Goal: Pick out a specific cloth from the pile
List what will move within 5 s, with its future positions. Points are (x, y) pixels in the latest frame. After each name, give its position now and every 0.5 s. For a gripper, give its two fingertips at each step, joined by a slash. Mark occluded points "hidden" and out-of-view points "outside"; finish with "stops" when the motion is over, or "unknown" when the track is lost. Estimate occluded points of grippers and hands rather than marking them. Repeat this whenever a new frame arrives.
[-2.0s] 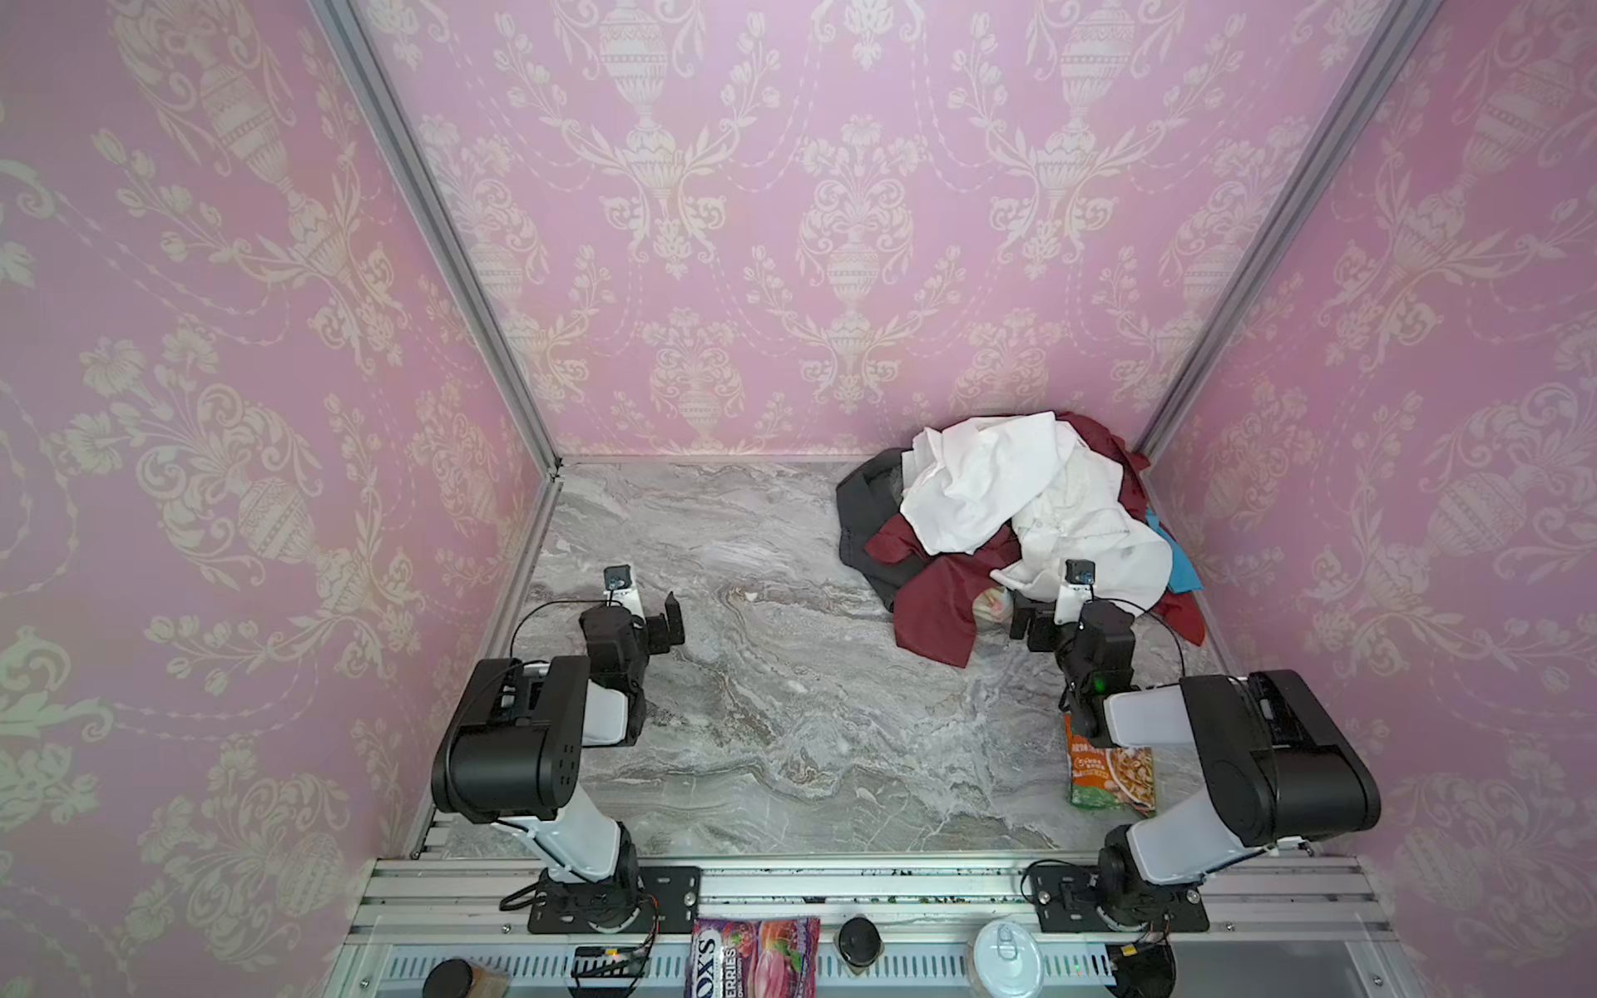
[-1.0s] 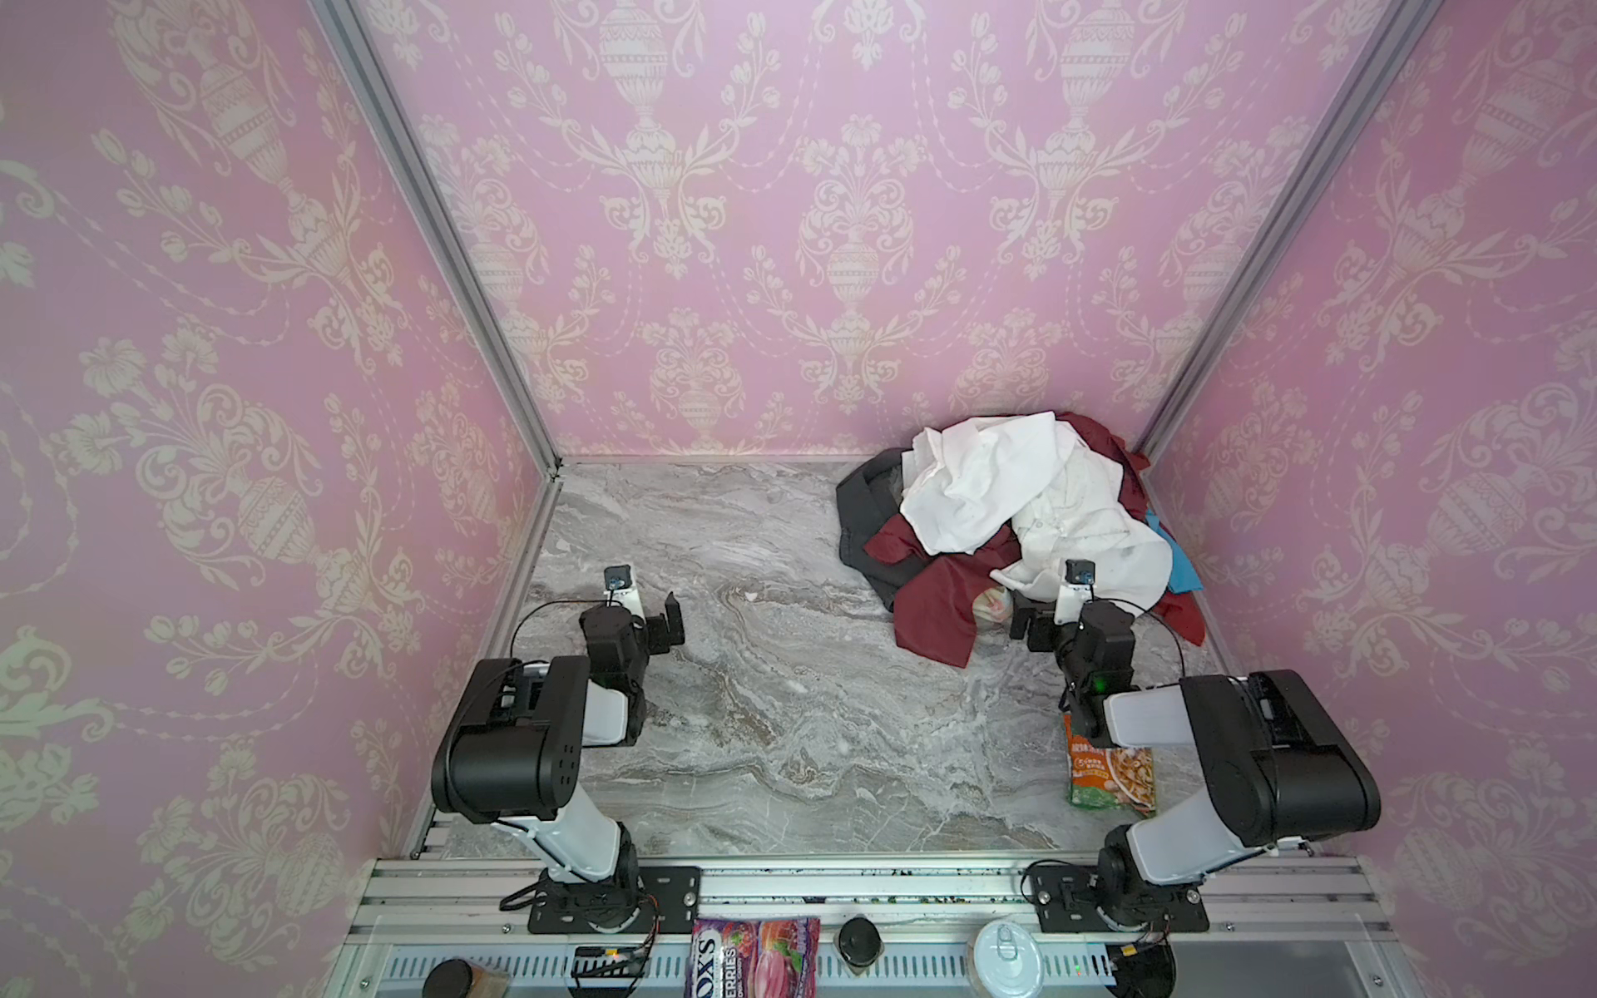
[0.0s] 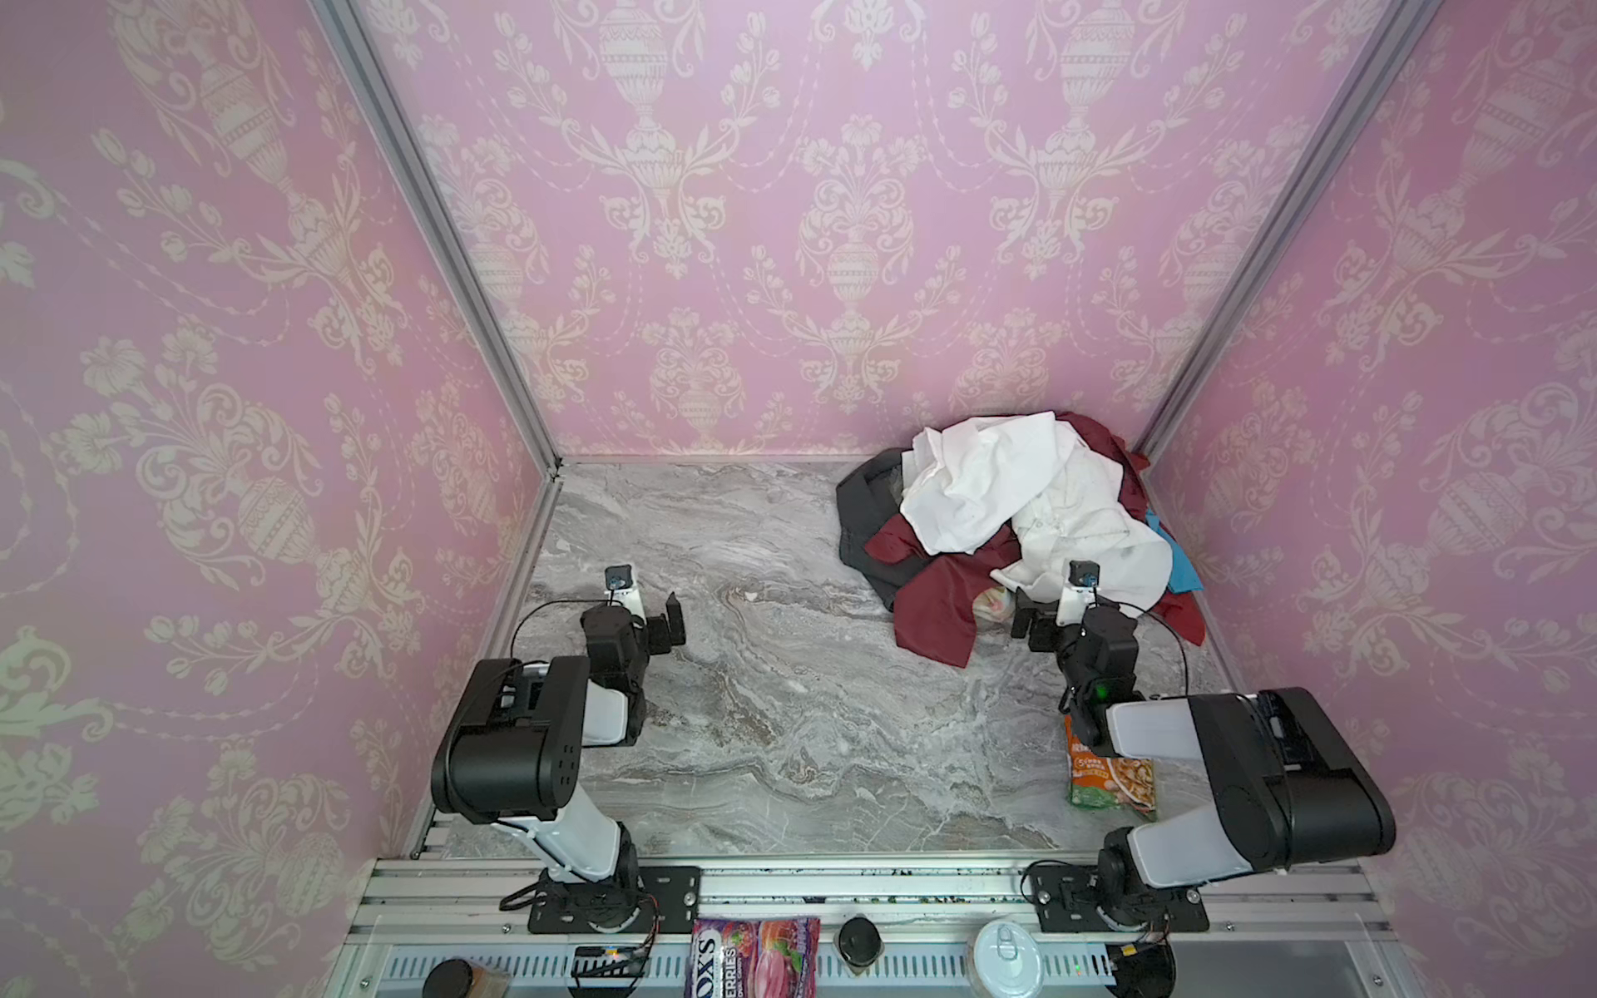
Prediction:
pastel floral cloth: (993, 596) (993, 596) (993, 596) (993, 596) (993, 596) (993, 596) (993, 596) (993, 596) (993, 596) hidden (1016, 541)
maroon cloth: (998, 559) (998, 559) (998, 559) (998, 559) (998, 559) (998, 559) (998, 559) (998, 559) (999, 555) (1003, 536) (1018, 529)
left gripper: (614, 594)/(671, 591) (601, 536)/(661, 536) (724, 514)/(776, 516) (805, 507)/(836, 533) (839, 521)/(863, 557) (878, 559)/(888, 599) (898, 571)/(914, 611) stops
right gripper: (1018, 589)/(1073, 591) (1046, 564)/(1100, 569) (1041, 553)/(1092, 558) (1027, 579)/(1064, 572) (1009, 600)/(1040, 587) (998, 609)/(1023, 591) (994, 613)/(1016, 595) (986, 608)/(1006, 592) (990, 591)/(999, 583) (1011, 526)/(1018, 519) (1028, 452)/(1035, 444)

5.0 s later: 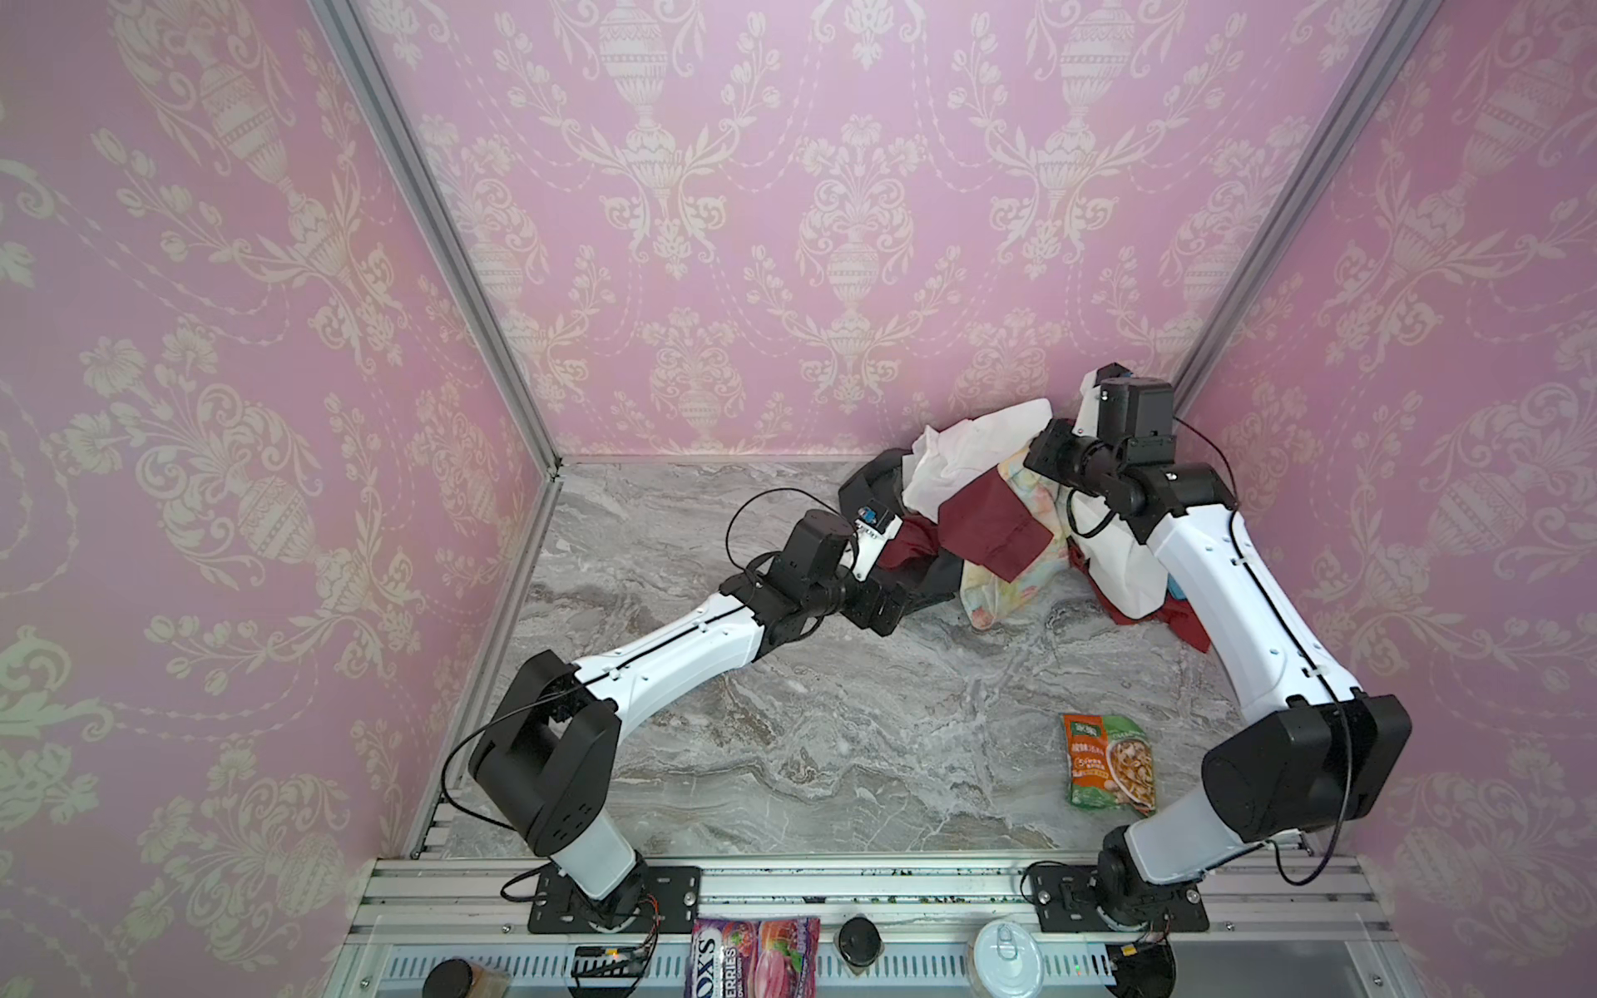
pastel floral cloth: (1016, 541) (1021, 506) (1006, 498) (994, 509) (987, 518) (985, 522) (981, 527) (960, 518) (885, 466) (734, 464) (614, 539)
white cloth: (1048, 484) (1058, 516) (1065, 531) (1068, 535) (1068, 536) (1068, 536) (1067, 537) (1060, 536) (1044, 525) (1032, 517) (1035, 512)
left gripper: (898, 566)/(916, 599) (908, 551)/(926, 589) (932, 508)/(957, 534) (963, 458)/(991, 467) (969, 433)/(997, 442) (969, 433)/(991, 440) (960, 437)/(969, 442) (934, 428)/(942, 433) (854, 378)/(862, 383) (710, 375)/(718, 382) (615, 430)/(625, 433)
right gripper: (1028, 452)/(1035, 444) (1041, 394)/(1048, 387) (1029, 373)/(1036, 367) (1007, 385)/(1014, 380) (993, 397)/(1001, 392) (987, 404)/(995, 398) (982, 416)/(993, 409) (979, 444)/(1008, 438) (990, 495)/(1021, 493) (964, 537)/(993, 527) (921, 553)/(953, 543)

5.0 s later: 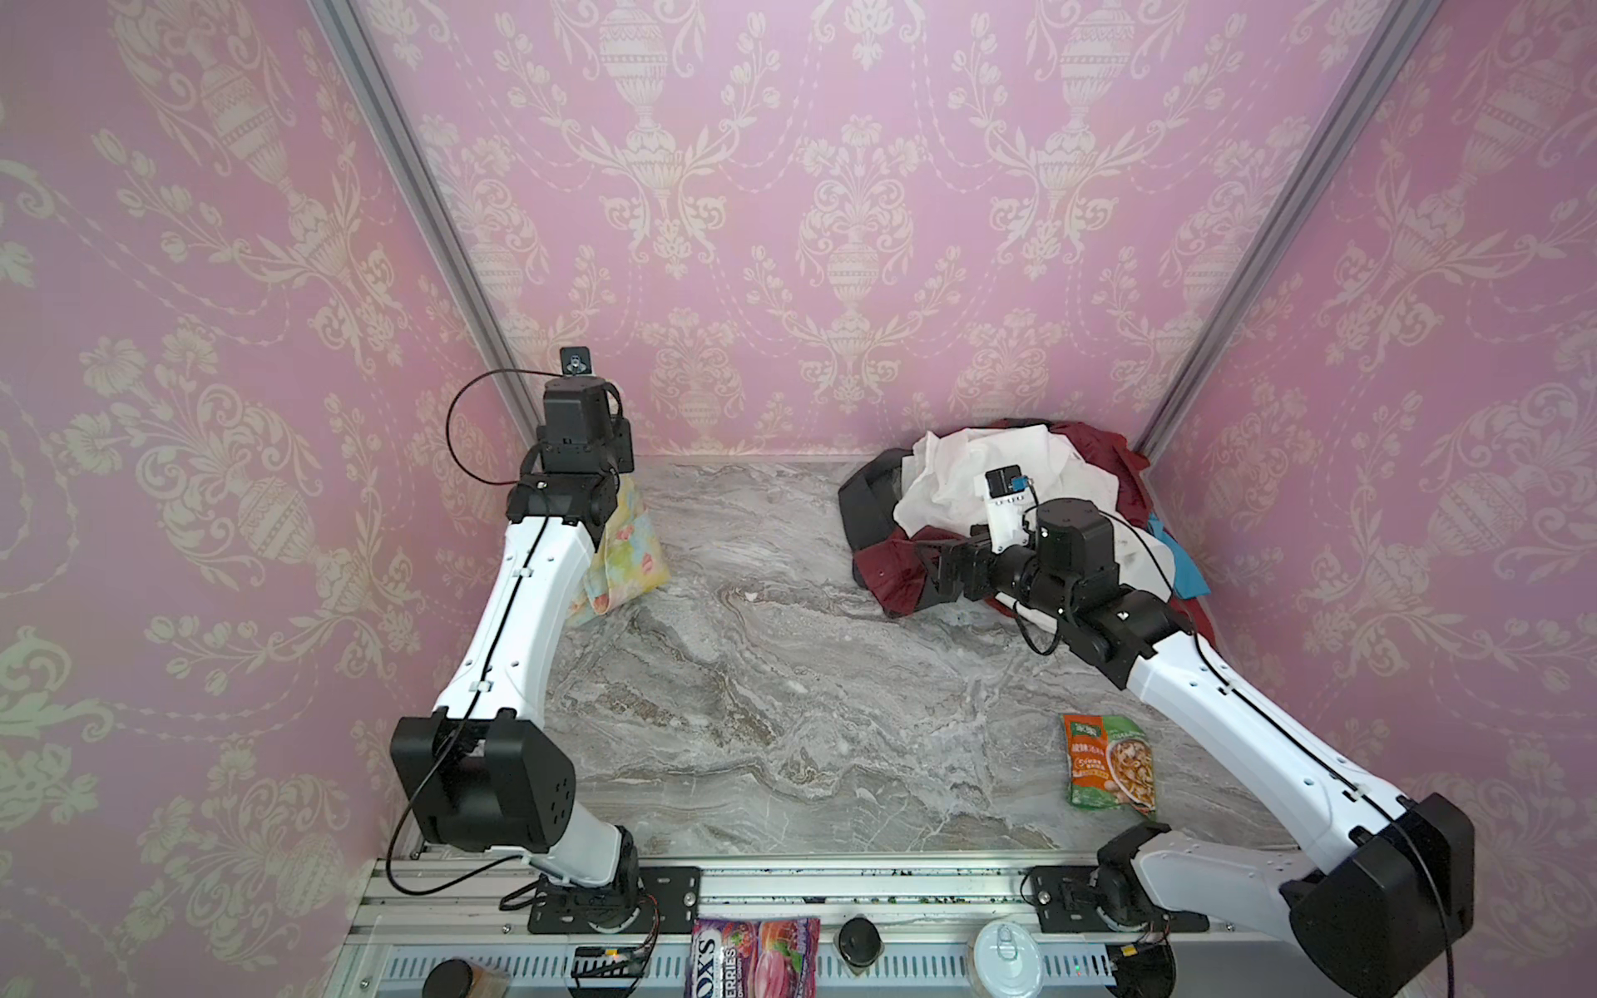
pastel floral cloth: (606, 544) (626, 551) (641, 559) (656, 574) (661, 579) (651, 577) (635, 560) (618, 547) (608, 549) (597, 556) (585, 556)
left gripper: (609, 434)/(619, 437) (610, 458)/(620, 461) (616, 501)/(626, 504) (626, 556)/(636, 556) (666, 581)/(679, 579) (652, 571)/(665, 567) (643, 542)/(655, 534) (632, 510)/(644, 500) (639, 493)/(657, 481) (674, 451)/(698, 478) (641, 524)/(692, 527)
right gripper: (918, 554)/(951, 544) (908, 551)/(943, 541) (908, 551)/(943, 541) (913, 564)/(948, 551) (918, 564)/(953, 554) (922, 564)/(957, 554) (926, 564)/(964, 554) (934, 562)/(974, 554) (943, 563)/(986, 555) (979, 551)/(1025, 549) (1000, 587)/(1054, 586)

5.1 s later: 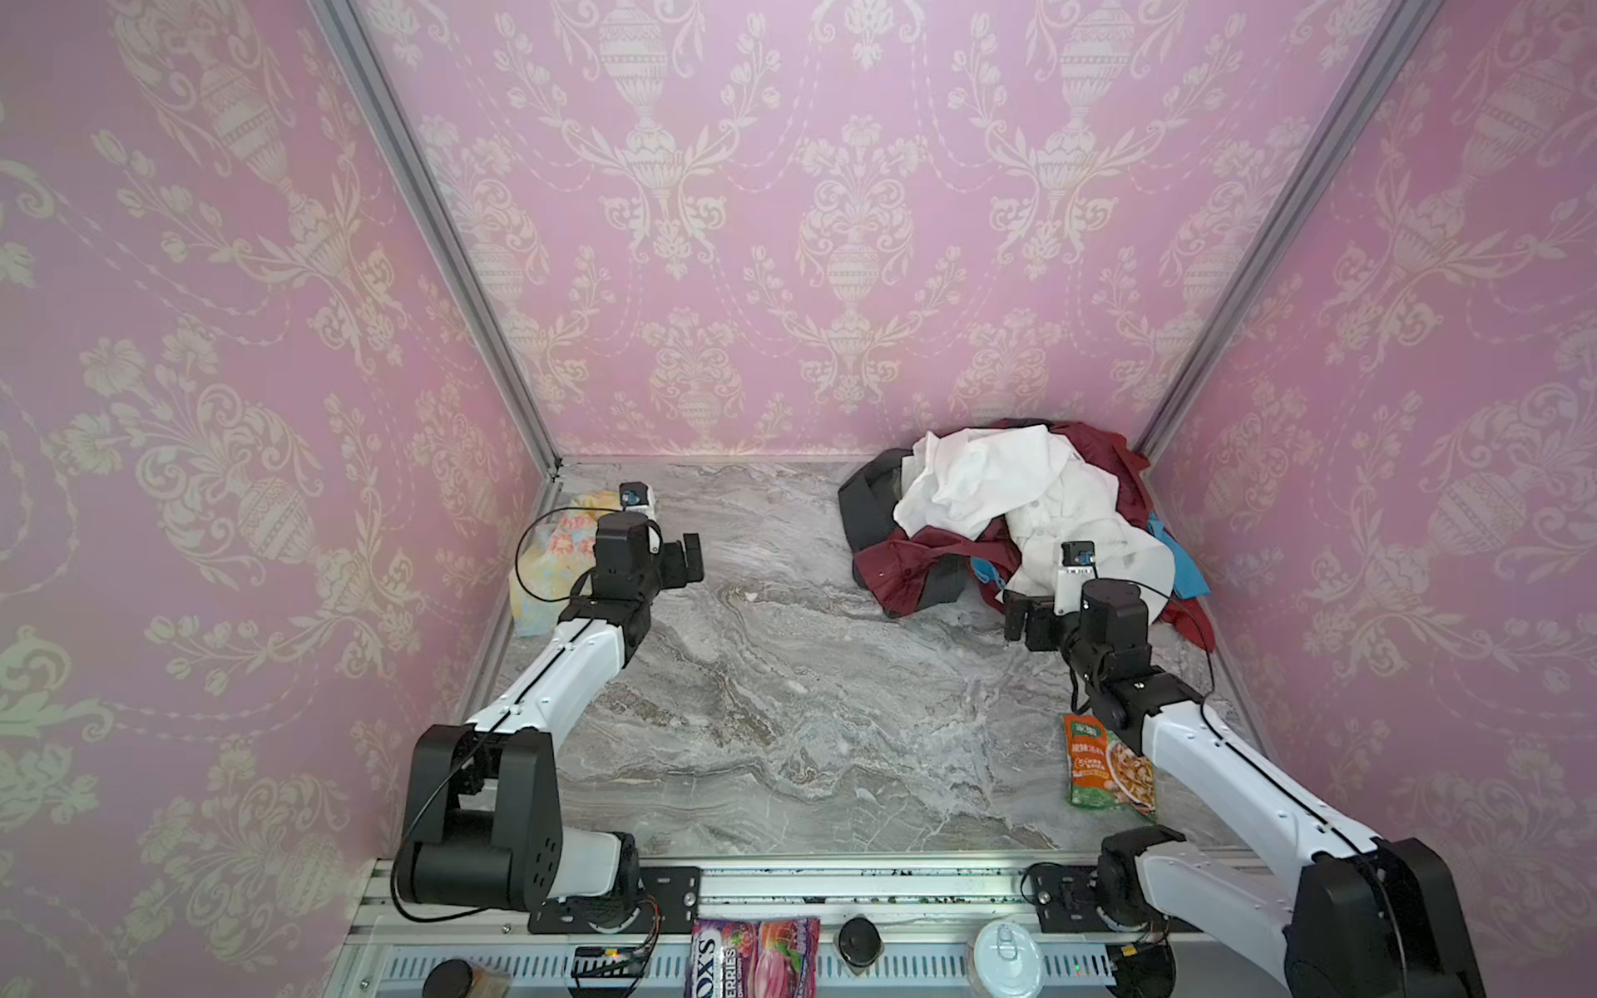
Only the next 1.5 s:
left gripper: (636, 534)/(691, 534) (601, 582)/(659, 580) stops

